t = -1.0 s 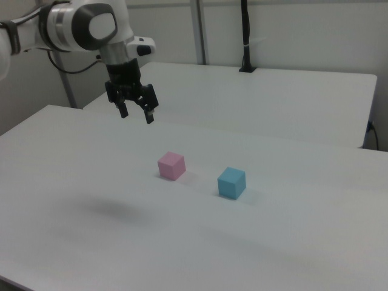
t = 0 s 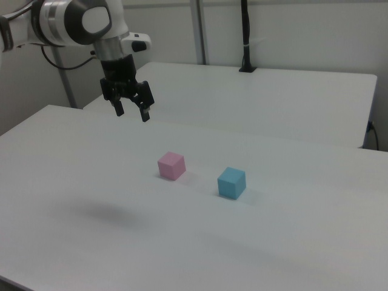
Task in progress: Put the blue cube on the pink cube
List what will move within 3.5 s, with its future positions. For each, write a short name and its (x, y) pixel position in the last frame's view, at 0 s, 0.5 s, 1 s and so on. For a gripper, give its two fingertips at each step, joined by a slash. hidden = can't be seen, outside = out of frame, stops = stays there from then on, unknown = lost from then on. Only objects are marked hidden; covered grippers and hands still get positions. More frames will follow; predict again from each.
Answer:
blue cube: (232, 183) (232, 183) (232, 183) (231, 181) (228, 175) (224, 169) (175, 151) (165, 152)
gripper: (148, 120)/(124, 116) (196, 138)/(171, 133) (236, 175)/(211, 169) (239, 182)/(215, 176) (242, 186)/(219, 179) (232, 170)/(219, 166) (178, 149)/(166, 145) (176, 154)/(160, 148)

